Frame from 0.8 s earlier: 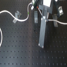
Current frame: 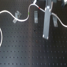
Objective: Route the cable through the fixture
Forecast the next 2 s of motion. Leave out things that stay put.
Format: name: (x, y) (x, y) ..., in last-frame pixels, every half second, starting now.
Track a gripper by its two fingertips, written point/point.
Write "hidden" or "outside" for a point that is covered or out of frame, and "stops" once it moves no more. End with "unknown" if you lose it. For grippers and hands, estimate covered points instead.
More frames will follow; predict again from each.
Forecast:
robot gripper: (48, 14)/(50, 14) (50, 14)/(53, 14) (53, 14)/(56, 14) (52, 14)/(55, 15) (51, 14)/(56, 15)

